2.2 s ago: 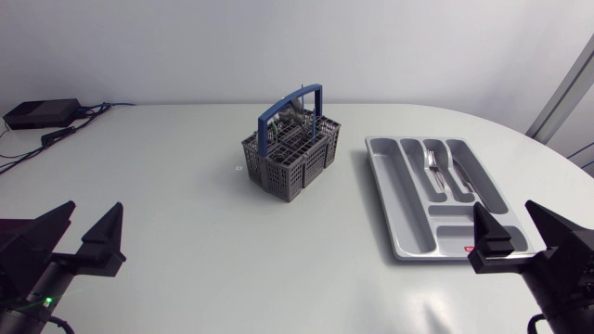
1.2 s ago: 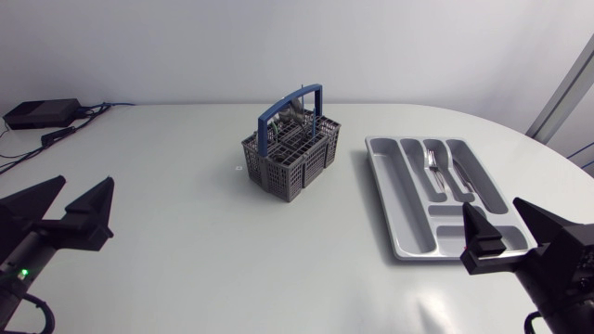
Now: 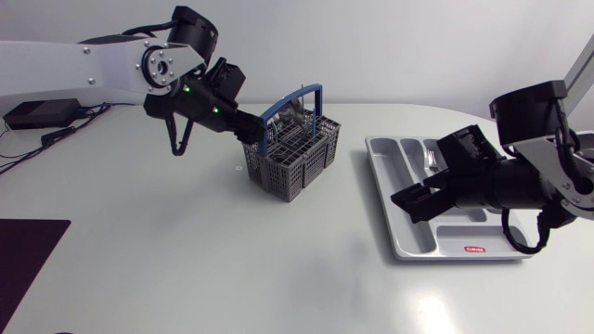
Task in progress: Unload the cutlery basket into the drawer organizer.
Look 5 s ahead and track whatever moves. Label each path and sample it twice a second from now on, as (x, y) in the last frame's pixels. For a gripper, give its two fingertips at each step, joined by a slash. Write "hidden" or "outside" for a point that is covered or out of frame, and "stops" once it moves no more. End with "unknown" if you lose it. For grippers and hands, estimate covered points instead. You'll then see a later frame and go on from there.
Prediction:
gray cutlery basket with blue handle: (291, 150) (291, 151) (274, 164) (248, 186) (244, 193) stops
small metal teaspoon: (277, 163) (276, 164) (256, 181) (226, 209) (222, 218) hidden hidden hidden hidden (219, 215) (225, 182)
large metal spoon: (296, 130) (295, 130) (277, 144) (249, 167) (244, 175) stops
metal table knife: (289, 132) (288, 132) (269, 145) (240, 167) (236, 175) stops
robot's left gripper: (239, 138)/(260, 147) (258, 138)/(266, 141) (241, 153)/(245, 156) (196, 188)/(204, 194) (166, 181)/(181, 222) (207, 222)/(202, 262) (212, 221)/(210, 238) (211, 215)/(209, 229) (212, 218)/(211, 220) (204, 201)/(204, 202) (189, 168)/(190, 169)
robot's right gripper: (383, 198)/(418, 182) (380, 197)/(413, 180) (371, 195)/(404, 176) (356, 200)/(388, 179) (350, 202)/(382, 180) (353, 209)/(384, 186) (358, 212)/(389, 188) (360, 215)/(390, 192) (361, 216)/(390, 193) (360, 217)/(390, 193) (371, 203)/(406, 175)

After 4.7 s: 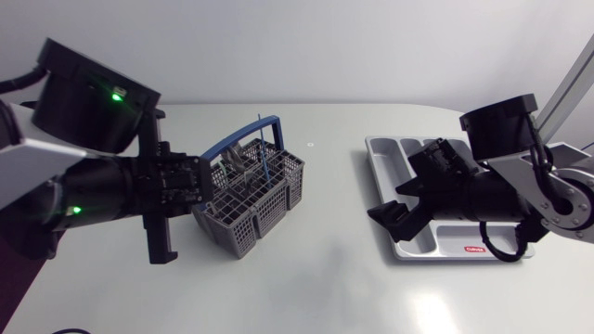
small metal teaspoon: (219, 215) (228, 160) (309, 148) (336, 150) (352, 153) (351, 158) (350, 163) (367, 178) (417, 209) (460, 231) (470, 242)
robot's left gripper: (199, 193)/(199, 194) (207, 145)/(208, 146) (287, 138)/(287, 138) (325, 137)/(326, 137) (326, 142)/(327, 142) (327, 144)/(328, 144) (325, 147)/(326, 148) (275, 80)/(314, 100) (215, 128)/(241, 166) (218, 168)/(239, 210) (222, 173)/(245, 216)
robot's right gripper: (362, 213)/(392, 189) (371, 203)/(410, 168) (358, 193)/(400, 150) (333, 175)/(366, 140) (336, 162)/(349, 148) (340, 153)/(345, 148) (342, 154)/(342, 153) (346, 181)/(346, 180) (416, 217)/(416, 216) (454, 232)/(454, 232) (465, 236)/(464, 230)

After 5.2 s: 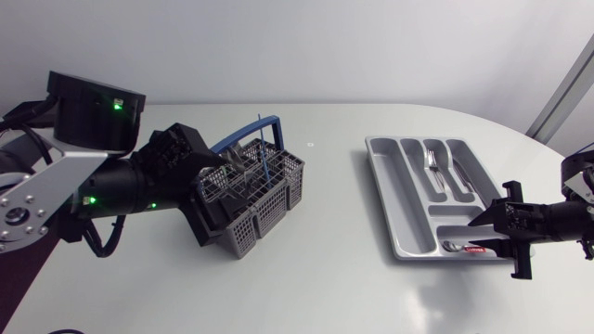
large metal spoon: (243, 176) (243, 176) (245, 177) (247, 178) (247, 177) (247, 177) (244, 178) (240, 181) (245, 183) (248, 185) (250, 188)
metal table knife: (236, 176) (236, 176) (237, 176) (235, 174) (231, 170) (227, 167) (226, 172) (226, 183) (229, 187) (231, 189) (232, 191)
robot's left gripper: (221, 172)/(245, 214) (233, 175)/(252, 206) (244, 188)/(248, 193) (243, 188)/(243, 188) (229, 175)/(229, 175) (221, 157)/(221, 157) (227, 169)/(227, 169) (223, 190)/(223, 190) (231, 193)/(231, 193) (234, 192)/(234, 192) (201, 153)/(214, 202)
robot's right gripper: (464, 241)/(463, 222) (441, 238)/(444, 206) (423, 248)/(426, 213) (412, 251)/(415, 216) (388, 246)/(394, 208) (367, 235)/(377, 189) (352, 235)/(363, 192) (284, 219)/(298, 185) (254, 241)/(265, 205) (240, 238)/(252, 206) (236, 228)/(249, 194)

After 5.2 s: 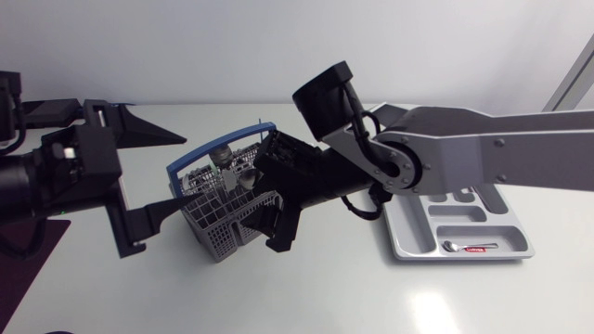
large metal spoon: (251, 189) (255, 195) (251, 195) (248, 187) (248, 186) (249, 185) (248, 182) (248, 177) (248, 167) (248, 151) (257, 122)
robot's left gripper: (184, 157)/(199, 213) (197, 232)/(201, 288) (198, 228)/(205, 292) (213, 219)/(222, 267) (208, 219)/(219, 266) (207, 220)/(218, 267) (208, 219)/(218, 266) (212, 223)/(221, 269) (213, 222)/(222, 268) (213, 222)/(224, 268) (197, 196)/(214, 248)
robot's right gripper: (235, 229)/(249, 193) (234, 234)/(248, 198) (232, 231)/(245, 197) (235, 222)/(250, 187) (270, 204)/(285, 171) (238, 196)/(252, 166) (234, 180)/(238, 174) (237, 179)/(237, 178) (230, 164)/(231, 164) (232, 144)/(232, 143) (242, 116)/(242, 115)

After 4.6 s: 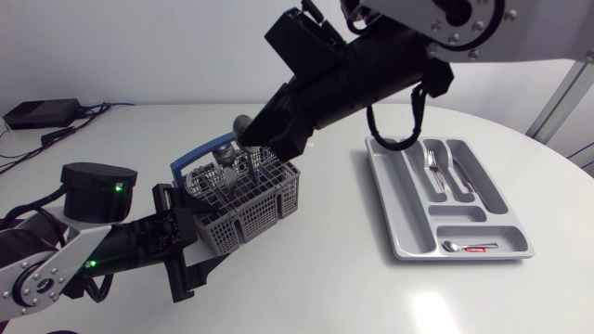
large metal spoon: (249, 148) (258, 120) (255, 169) (251, 181) (253, 184) (260, 179) (267, 157) (274, 150) (279, 146) (276, 135) (277, 125)
robot's left gripper: (213, 222)/(224, 268) (197, 190)/(214, 244) (227, 204)/(231, 262) (231, 211)/(227, 257) (232, 239)/(231, 246) (235, 262)/(235, 263) (232, 264)/(232, 264) (239, 265)/(239, 265) (240, 259)/(240, 259) (239, 250)/(239, 250) (245, 239)/(245, 239)
robot's right gripper: (232, 141)/(232, 141) (242, 115)/(243, 114) (247, 178)/(247, 177) (243, 194)/(243, 193) (242, 196)/(242, 195) (260, 183)/(260, 155) (357, 129)/(348, 68) (299, 225)/(297, 163) (251, 235)/(254, 202) (239, 218)/(242, 197) (238, 205)/(239, 201)

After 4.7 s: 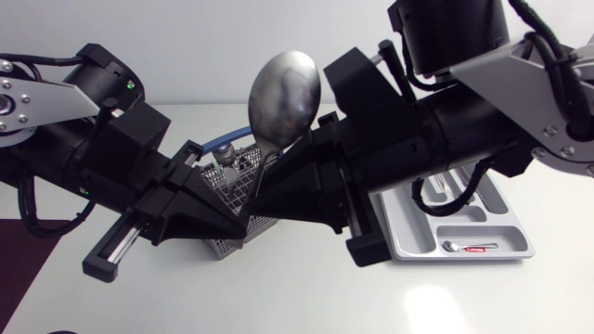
large metal spoon: (275, 132) (279, 121) (283, 109) (345, 102) (391, 113) (402, 131) (414, 149) (423, 164) (421, 167) stops
robot's left gripper: (241, 248)/(241, 248) (247, 235)/(247, 235) (255, 203)/(245, 240) (232, 160)/(237, 210) (226, 160)/(238, 212) (219, 163)/(231, 219) (216, 160)/(229, 217) (215, 160)/(228, 216) (214, 159)/(228, 216) (214, 159)/(227, 215) (211, 173)/(230, 224)
robot's right gripper: (237, 213)/(240, 198) (239, 197)/(239, 195) (254, 187)/(254, 187) (334, 150)/(334, 150) (390, 140)/(390, 140) (427, 155)/(427, 155) (423, 175)/(423, 175) (423, 175)/(423, 175) (412, 179)/(422, 177) (406, 145)/(441, 134) (364, 140)/(398, 120)

